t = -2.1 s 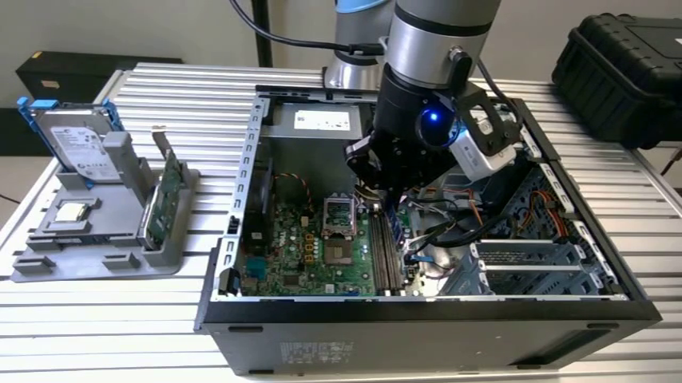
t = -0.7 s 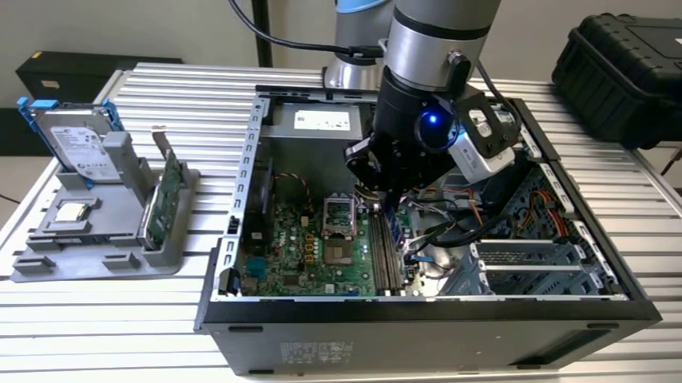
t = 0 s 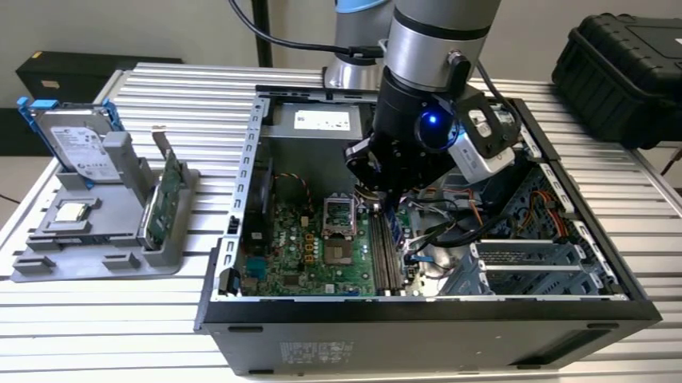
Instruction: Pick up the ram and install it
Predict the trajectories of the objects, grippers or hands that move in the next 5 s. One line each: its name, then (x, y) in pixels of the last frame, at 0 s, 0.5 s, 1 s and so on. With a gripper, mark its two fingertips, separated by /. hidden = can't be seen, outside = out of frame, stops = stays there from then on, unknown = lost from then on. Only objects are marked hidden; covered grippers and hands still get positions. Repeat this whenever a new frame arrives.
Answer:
blue RAM stick: (393, 227) (391, 228) (391, 230) (393, 232) (395, 235) (398, 237) (399, 239) (399, 239) (400, 241) stops
gripper: (387, 208)/(387, 208) (386, 210)/(386, 210) (386, 214)/(386, 214) (389, 216)/(389, 216) (392, 219)/(392, 219) (395, 220)/(395, 220) (395, 221)/(395, 221) (395, 221)/(395, 221) (395, 222)/(395, 222) (397, 225)/(397, 225) (399, 228)/(399, 228)

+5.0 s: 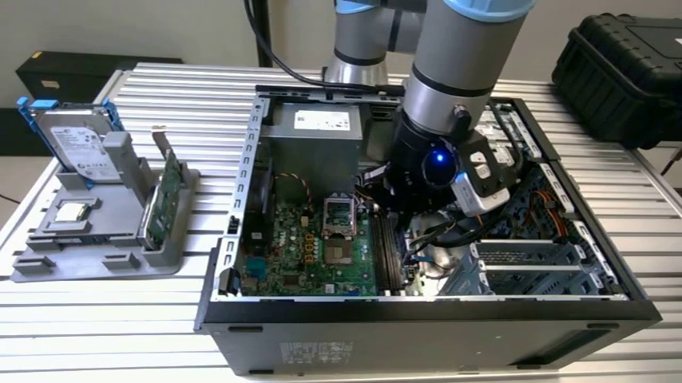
blue RAM stick: (403, 245) (401, 247) (401, 249) (402, 252) (403, 254) (405, 255) (405, 258) stops
gripper: (399, 228)/(399, 228) (399, 232)/(399, 232) (399, 235)/(399, 235) (401, 236)/(401, 236) (402, 238)/(402, 238) (403, 242)/(403, 242) (403, 245)/(403, 245) stops

